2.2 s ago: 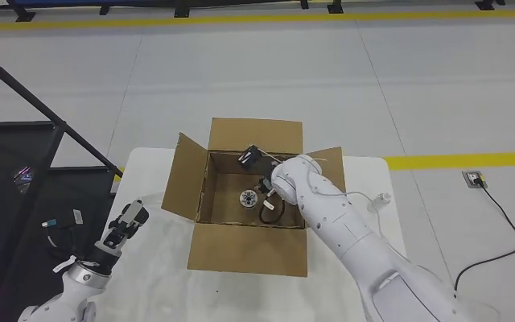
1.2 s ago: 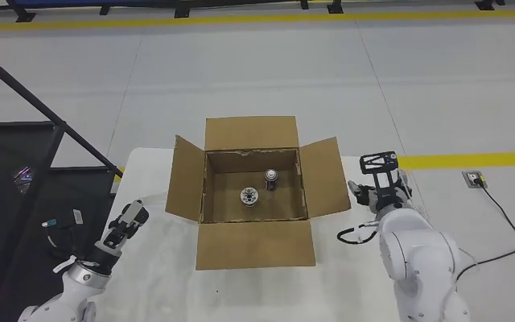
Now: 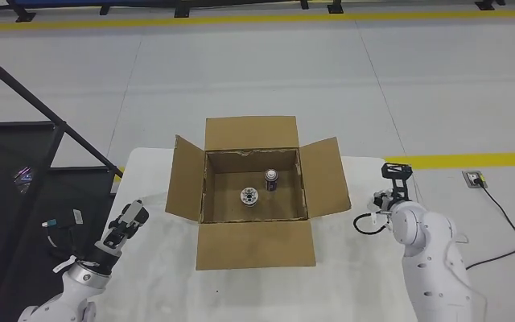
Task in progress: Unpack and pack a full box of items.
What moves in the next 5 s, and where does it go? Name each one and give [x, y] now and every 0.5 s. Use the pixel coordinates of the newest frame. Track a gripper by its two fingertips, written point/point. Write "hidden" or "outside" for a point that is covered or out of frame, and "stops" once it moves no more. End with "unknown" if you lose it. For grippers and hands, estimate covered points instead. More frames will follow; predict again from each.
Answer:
small white bottle: [379, 203] [363, 174] [318, 184] [272, 194] [270, 197] [270, 198] [270, 198] [270, 198] [268, 199] stops
robot's left gripper: [140, 207]/[138, 202] [140, 207]/[138, 202] [140, 207]/[138, 202] [140, 207]/[138, 202] [140, 207]/[138, 202] [140, 207]/[138, 202] [140, 207]/[138, 202] [140, 207]/[138, 202] [140, 207]/[138, 202] [140, 207]/[138, 202] [150, 206]/[151, 201]
robot's right gripper: [379, 195]/[387, 196] [352, 149]/[363, 146] [266, 173]/[271, 166] [267, 191]/[272, 185] [262, 202]/[274, 187] [256, 200]/[280, 169] [322, 171]/[366, 159] [319, 176]/[361, 166] [305, 191]/[339, 175] [293, 210]/[324, 181] [265, 202]/[294, 175]

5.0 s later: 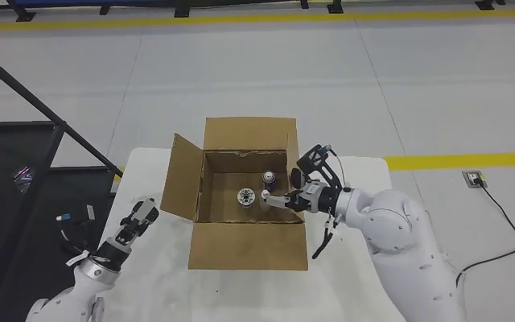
cardboard box: [249, 192] [249, 192] [249, 192] [249, 192] [249, 192] [249, 192] [249, 192] [249, 192] [245, 194] [240, 195] [237, 194]
round metal part: [246, 197] [246, 197] [246, 197] [246, 197] [246, 197] [246, 197] [246, 197] [246, 197] [242, 200] [239, 203] [237, 204]
robot's left gripper: [150, 206]/[151, 201] [180, 202]/[189, 200] [203, 205]/[220, 203] [208, 204]/[226, 197] [211, 206]/[230, 199] [178, 203]/[191, 199] [174, 258]/[176, 259] [193, 269]/[198, 275] [198, 263]/[202, 270] [190, 255]/[191, 262] [185, 243]/[180, 247]
robot's right gripper: [265, 202]/[294, 175] [251, 201]/[279, 179] [251, 206]/[278, 179] [252, 198]/[277, 180] [250, 198]/[273, 178] [254, 183]/[279, 164] [269, 159]/[295, 153] [281, 133]/[307, 140] [278, 134]/[296, 144] [277, 146]/[293, 151] [282, 140]/[298, 153]

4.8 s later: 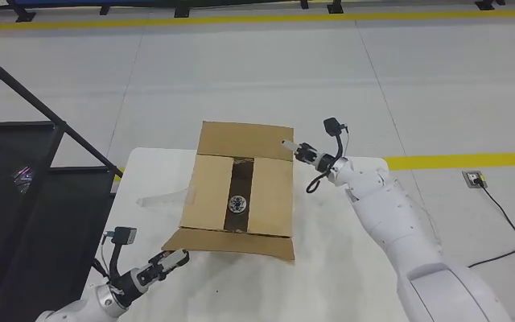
robot's left gripper: [185, 247]/[183, 252] [184, 241]/[179, 244] [181, 232]/[183, 233] [192, 217]/[205, 213] [205, 211]/[222, 205] [207, 209]/[224, 203] [208, 207]/[224, 201] [157, 206]/[159, 191] [146, 216]/[141, 193] [170, 218]/[154, 190] [172, 197]/[148, 169]
robot's right gripper: [283, 142]/[299, 151] [281, 138]/[292, 152] [293, 135]/[294, 144] [292, 141]/[290, 142] [278, 158]/[280, 153] [265, 166]/[271, 165] [262, 174]/[271, 188] [267, 176]/[273, 192] stops

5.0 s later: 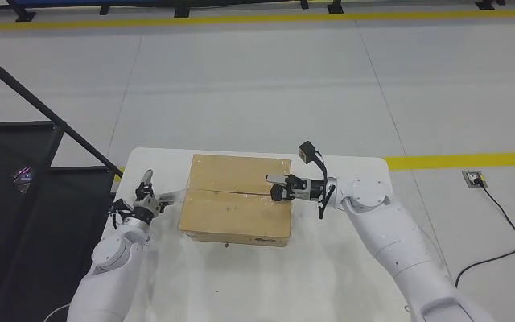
clear tape strip: [161, 197] [134, 175] [135, 169] [149, 169] [174, 174] [202, 179] [222, 188] [229, 200] stops
robot's left gripper: [172, 197]/[148, 169] [148, 180]/[118, 158] [155, 172]/[132, 149] [174, 170]/[158, 149] [197, 170]/[190, 149] [215, 168]/[212, 146] [235, 169]/[237, 147] [244, 168]/[246, 147] [182, 171]/[163, 157] [149, 211]/[125, 198] [160, 214]/[139, 199]
robot's right gripper: [267, 176]/[273, 192] [267, 176]/[273, 192] [267, 176]/[273, 192] [266, 176]/[272, 191] [277, 176]/[280, 187] [289, 183]/[288, 193] [303, 189]/[299, 198] [302, 200]/[294, 205] [272, 213]/[285, 200] [249, 233]/[274, 199] [247, 242]/[279, 200]

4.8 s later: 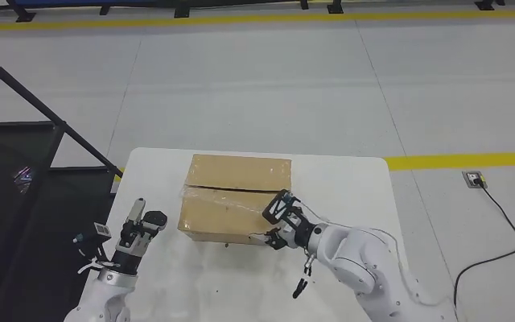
clear tape strip: [228, 202] [228, 202] [228, 200] [228, 199] [228, 193] stops
robot's left gripper: [159, 214]/[139, 200] [162, 214]/[139, 200] [162, 215]/[139, 202] [159, 214]/[133, 202] [155, 213]/[126, 201] [152, 193]/[118, 175] [178, 185]/[156, 161] [195, 180]/[181, 154] [199, 182]/[188, 156] stops
robot's right gripper: [249, 240]/[281, 199] [249, 231]/[272, 199] [249, 222]/[262, 202] [254, 207]/[254, 206] [255, 194]/[255, 193] [260, 190]/[260, 190] [260, 188]/[261, 188] [263, 189]/[263, 189] [259, 197]/[268, 182] [254, 206]/[289, 166] [262, 202]/[298, 164]

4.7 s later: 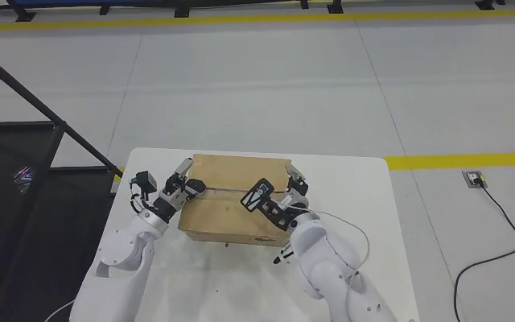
robot's left gripper: [201, 184]/[189, 158] [201, 183]/[188, 158] [203, 184]/[190, 158] [204, 182]/[190, 157] [206, 181]/[192, 156] [208, 181]/[195, 156] [207, 181]/[193, 156] [207, 182]/[193, 156] [206, 184]/[192, 159] [159, 193]/[134, 172] [174, 202]/[154, 181]
robot's right gripper: [258, 202]/[295, 164] [269, 199]/[309, 165] [260, 203]/[305, 169] [234, 195]/[273, 174] [211, 194]/[243, 185] [204, 192]/[232, 190] [208, 188]/[234, 188] [229, 191]/[254, 192] [258, 191]/[278, 197] [258, 188]/[275, 194] [241, 179]/[257, 192]

